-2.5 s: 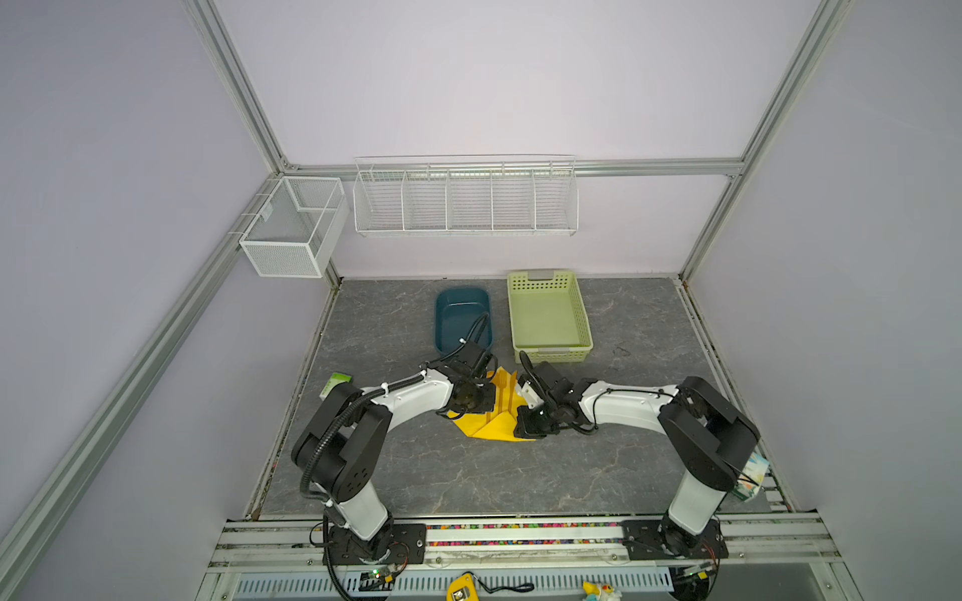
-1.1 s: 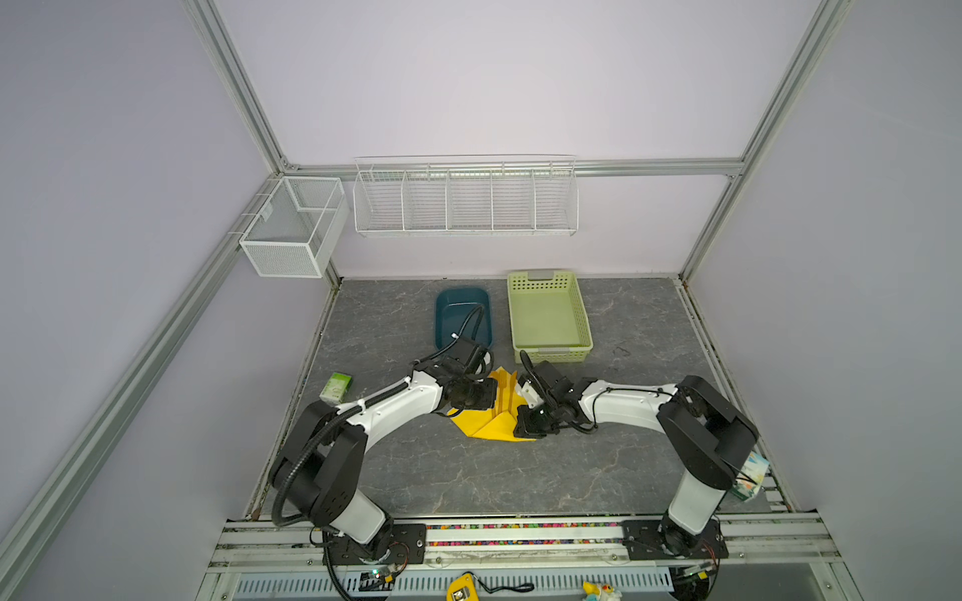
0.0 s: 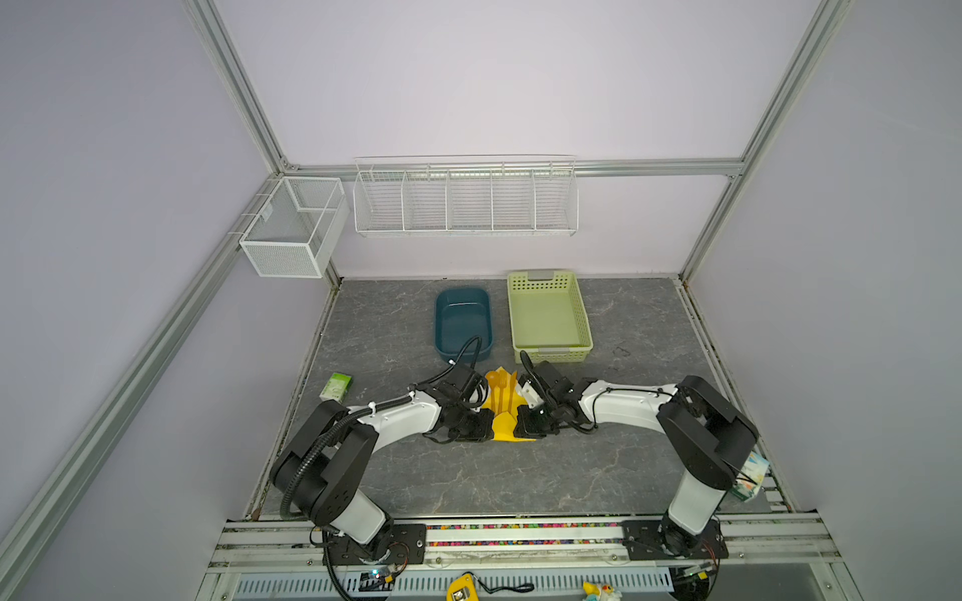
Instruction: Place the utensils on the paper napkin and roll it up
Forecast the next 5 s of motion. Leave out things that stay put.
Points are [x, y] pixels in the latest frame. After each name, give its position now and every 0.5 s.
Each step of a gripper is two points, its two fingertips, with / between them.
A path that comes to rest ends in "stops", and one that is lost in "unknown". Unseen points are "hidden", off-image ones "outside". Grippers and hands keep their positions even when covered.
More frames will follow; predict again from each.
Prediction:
right gripper: [516, 436]/[517, 430] [516, 436]/[517, 430] [516, 436]/[517, 430] [516, 436]/[517, 430] [516, 436]/[517, 430] [516, 436]/[517, 430] [517, 442]/[518, 436] [516, 444]/[517, 438] [520, 444]/[522, 438] [528, 435]/[528, 428] [504, 409]/[504, 402]

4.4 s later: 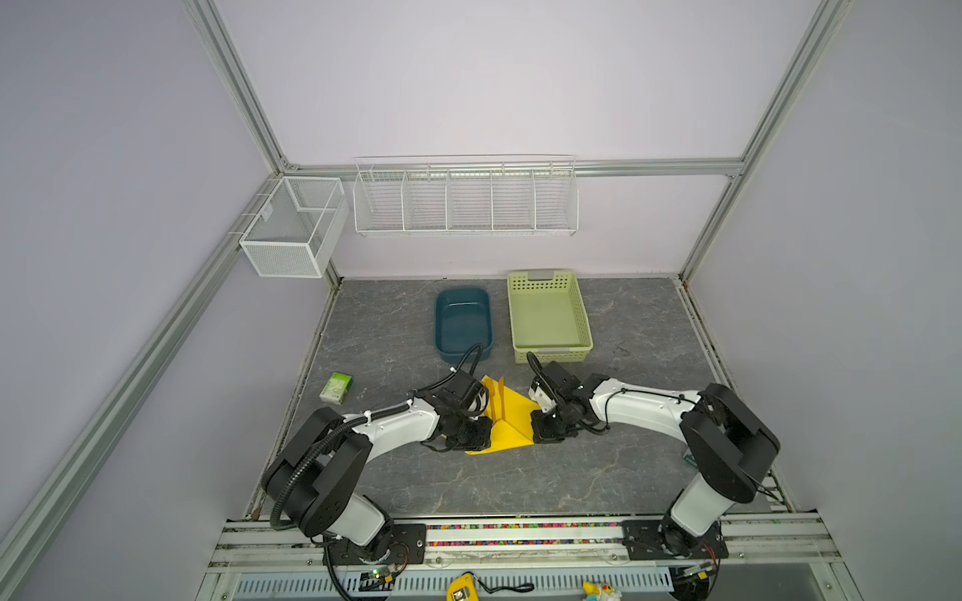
right gripper: [534, 442]/[534, 434] [505, 410]/[505, 403] [501, 405]/[501, 399] [497, 403]/[497, 397] [498, 400]/[498, 394] [516, 407]/[517, 401] [539, 414]/[539, 408] [538, 416]/[538, 410] [531, 418]/[529, 412] stops

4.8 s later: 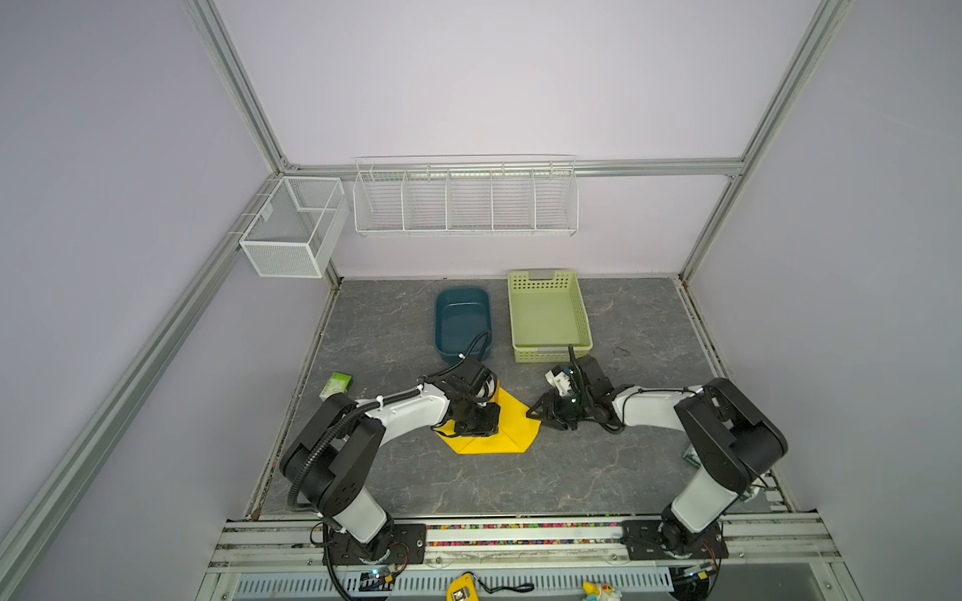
right gripper: [532, 422]/[526, 415] [533, 425]/[526, 418] [534, 428]/[526, 421] [534, 423]/[530, 417] [533, 417]/[532, 412] [531, 417]/[529, 413] [531, 416]/[529, 413] [521, 410]/[520, 407] [508, 403]/[507, 398] [510, 406]/[510, 401] [499, 409]/[499, 404]

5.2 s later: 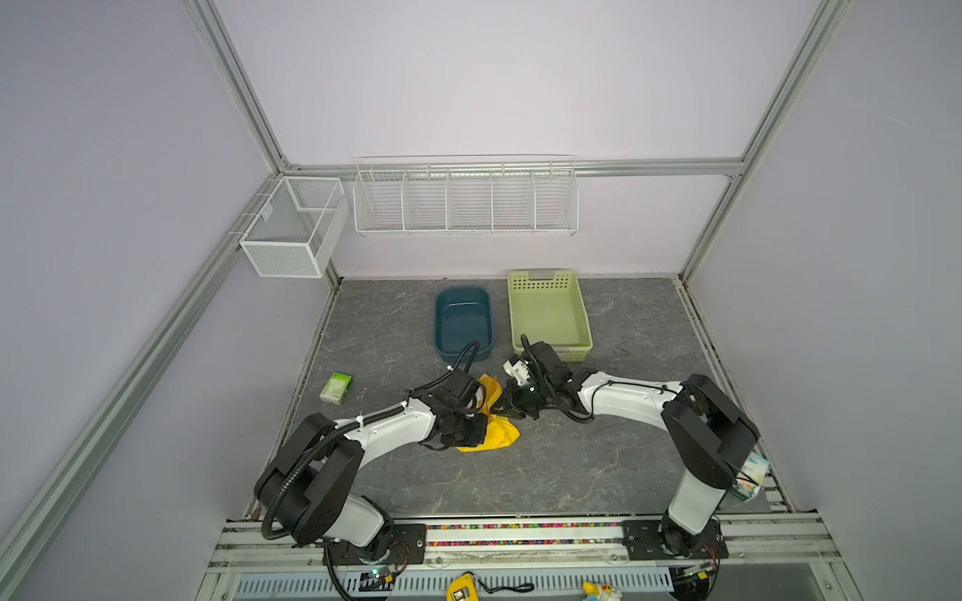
left gripper: [481, 445]/[484, 439] [473, 448]/[476, 442] [473, 448]/[476, 442] [473, 448]/[476, 442] [463, 440]/[465, 433] stops
right gripper: [491, 412]/[491, 407] [483, 419]/[483, 415] [475, 421]/[475, 416] [471, 425]/[471, 421] [470, 426]/[470, 422] [469, 427]/[469, 422] [470, 427]/[470, 422] [485, 416]/[483, 410] [497, 441]/[489, 430] [491, 448]/[482, 437] [490, 448]/[481, 437]

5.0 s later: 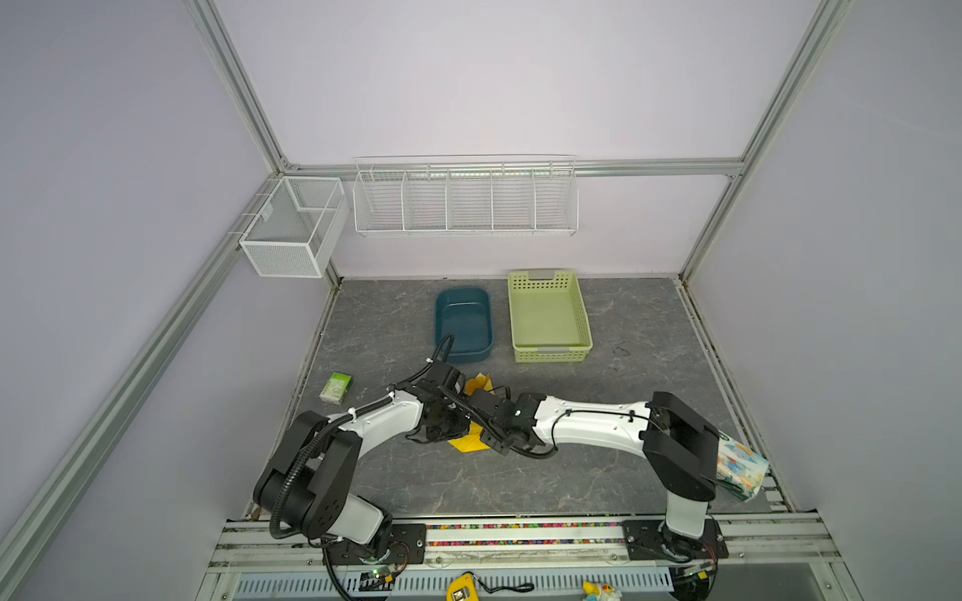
right gripper: [490, 448]/[481, 437] [487, 448]/[478, 437] [486, 449]/[476, 438] [502, 454]/[495, 445] [501, 453]/[493, 444] [500, 455]/[494, 447] [504, 450]/[497, 442] [508, 443]/[499, 433] [509, 442]/[501, 431] [507, 443]/[501, 433] [507, 451]/[502, 442]

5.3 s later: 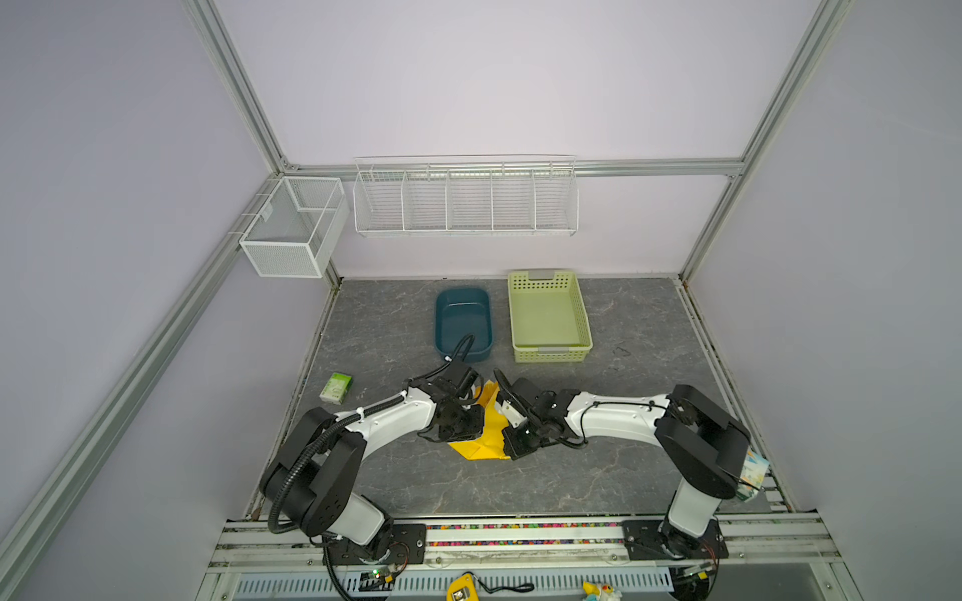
left gripper: [479, 437]/[481, 431] [479, 439]/[481, 433] [480, 438]/[481, 432] [482, 436]/[484, 430] [483, 436]/[484, 430] [484, 436]/[485, 430] [486, 436]/[488, 430] [491, 445]/[493, 439] [495, 452]/[498, 446] [491, 447]/[496, 440] [478, 438]/[485, 429]
right gripper: [508, 455]/[504, 448] [499, 442]/[496, 436] [490, 426]/[489, 421] [490, 420]/[489, 416] [492, 422]/[490, 417] stops

